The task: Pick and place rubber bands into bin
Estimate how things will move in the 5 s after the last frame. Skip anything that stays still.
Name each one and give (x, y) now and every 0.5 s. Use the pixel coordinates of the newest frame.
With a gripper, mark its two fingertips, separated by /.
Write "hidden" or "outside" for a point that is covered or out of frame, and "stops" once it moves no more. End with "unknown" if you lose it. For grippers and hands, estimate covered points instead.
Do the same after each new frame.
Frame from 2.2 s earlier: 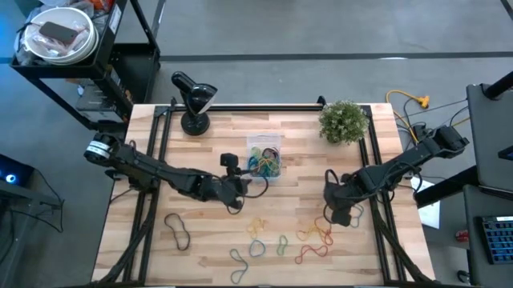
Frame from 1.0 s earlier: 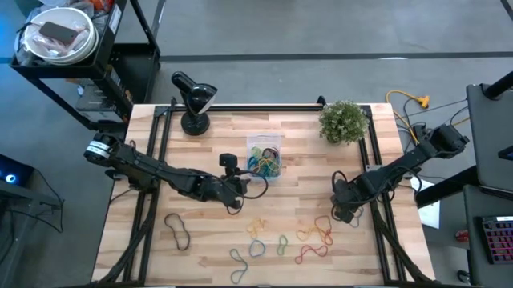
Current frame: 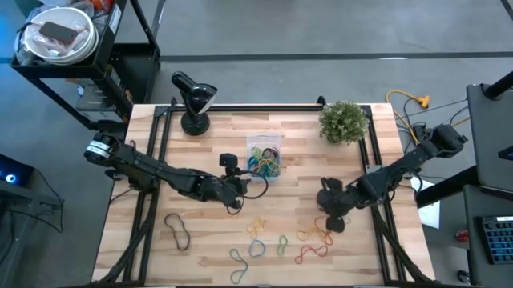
teal rubber band: (335, 210) (305, 202) (297, 189) (284, 178) (272, 169) (266, 162) (264, 165) (262, 166) stops
robot's left gripper: (249, 171)/(250, 177) (249, 171)/(250, 177) (249, 171)/(250, 177) (240, 172)/(241, 179) (237, 193)/(237, 200) (236, 195)/(236, 202) (234, 195)/(234, 202) (235, 195)/(235, 202) (230, 203)/(230, 210) (199, 212)/(199, 219) (181, 215)/(182, 221)
robot's right gripper: (321, 210)/(321, 210) (303, 198)/(303, 198) (294, 182)/(294, 182) (281, 172)/(281, 172) (270, 161)/(270, 161) (266, 155)/(266, 155) (262, 161)/(262, 161) (263, 163)/(263, 162) (266, 174)/(265, 167) (277, 195)/(276, 189) (283, 202)/(282, 197)

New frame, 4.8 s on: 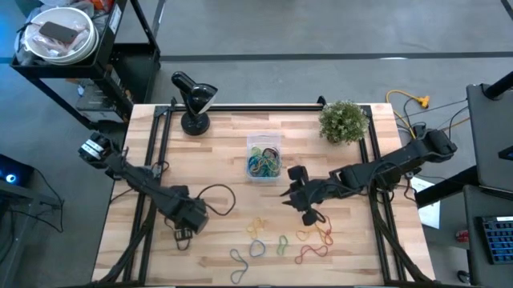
black rubber band: (178, 231) (178, 231) (178, 231) (178, 231) (179, 232) (182, 235) (184, 237) (214, 206) (244, 175) (259, 165) (266, 162)
robot's left gripper: (185, 214)/(186, 221) (175, 215)/(176, 221) (172, 213)/(172, 220) (173, 213)/(174, 220) (173, 210)/(174, 216) (174, 217)/(174, 217) (198, 216)/(198, 216) (227, 190)/(227, 190) (244, 154)/(244, 154) (258, 137)/(258, 137) (264, 142)/(264, 142)

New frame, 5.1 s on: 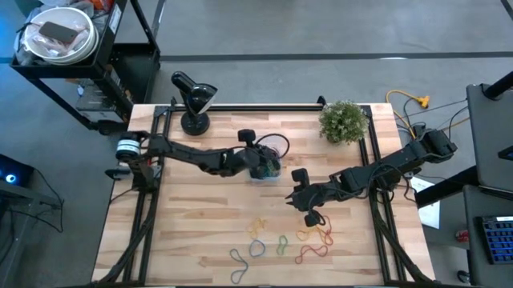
green rubber band: (282, 245) (282, 245) (282, 245) (282, 245) (282, 245) (282, 245) (282, 245) (283, 242) (283, 240) (284, 238) (273, 226)
robot's left gripper: (265, 146)/(265, 146) (264, 146)/(264, 147) (261, 148)/(262, 156) (257, 149)/(257, 157) (256, 164)/(256, 172) (247, 207)/(245, 216) (241, 211)/(239, 220) stops
robot's right gripper: (287, 202)/(286, 199) (287, 202)/(286, 199) (287, 202)/(286, 199) (287, 202)/(286, 199) (289, 207)/(288, 204) (289, 227)/(288, 224) (284, 237)/(282, 235) (283, 238)/(282, 235) (284, 239)/(282, 235) (283, 236)/(283, 236) (271, 219)/(271, 219)

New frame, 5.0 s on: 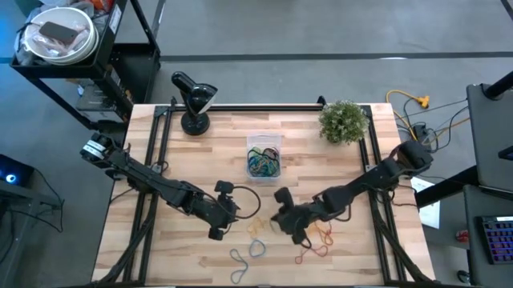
green rubber band: (273, 226) (264, 180) (259, 163) stops
robot's left gripper: (240, 209)/(238, 219) (240, 210)/(238, 219) (240, 209)/(238, 219) (240, 209)/(238, 219) (242, 210)/(240, 220) (256, 219)/(253, 228) (260, 225)/(257, 233) (258, 223)/(255, 232) stops
robot's right gripper: (271, 219)/(271, 219) (264, 175)/(264, 175) (263, 156)/(263, 156) (262, 161)/(262, 158) (261, 169)/(261, 161) (273, 196)/(271, 189) (286, 203)/(284, 197) (290, 203)/(289, 198) stops

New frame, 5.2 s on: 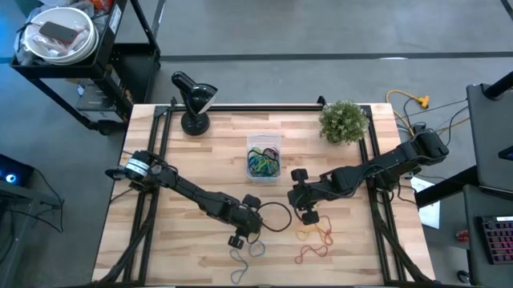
yellow rubber band: (256, 227) (256, 227) (256, 228) (256, 226) (260, 202) (267, 170) (271, 157) stops
robot's left gripper: (256, 226)/(254, 231) (259, 227)/(256, 234) (257, 227)/(255, 231) (253, 227)/(253, 227) (262, 202)/(262, 202) (265, 154)/(265, 154) (265, 147)/(265, 147) (265, 149)/(265, 153) (264, 149)/(265, 158) (250, 180)/(249, 189) (246, 199)/(245, 208)
robot's right gripper: (290, 203)/(289, 198) (290, 203)/(289, 198) (289, 203)/(288, 199) (289, 203)/(288, 199) (290, 204)/(289, 200) (289, 203)/(289, 200) (289, 203)/(289, 200) (289, 203)/(289, 200) (291, 203)/(290, 200) (298, 217)/(297, 213) (312, 230)/(311, 227)

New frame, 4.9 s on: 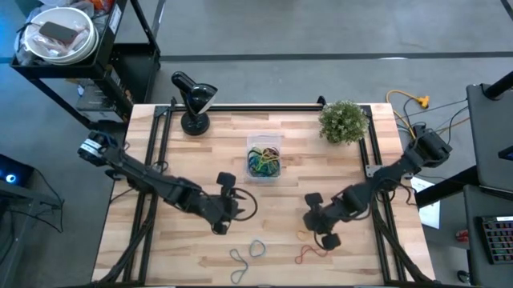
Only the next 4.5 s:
yellow rubber band: (313, 234) (313, 234) (313, 234) (313, 234) (312, 234) (311, 233) (302, 227) (286, 203) (278, 181) (270, 159)
robot's right gripper: (309, 229)/(308, 226) (312, 232)/(310, 226) (312, 233)/(310, 225) (311, 236)/(308, 228) (314, 232)/(313, 228) (311, 231)/(311, 231) (294, 226)/(294, 226) (279, 194)/(279, 194) (274, 162)/(274, 162) (268, 144)/(268, 144)

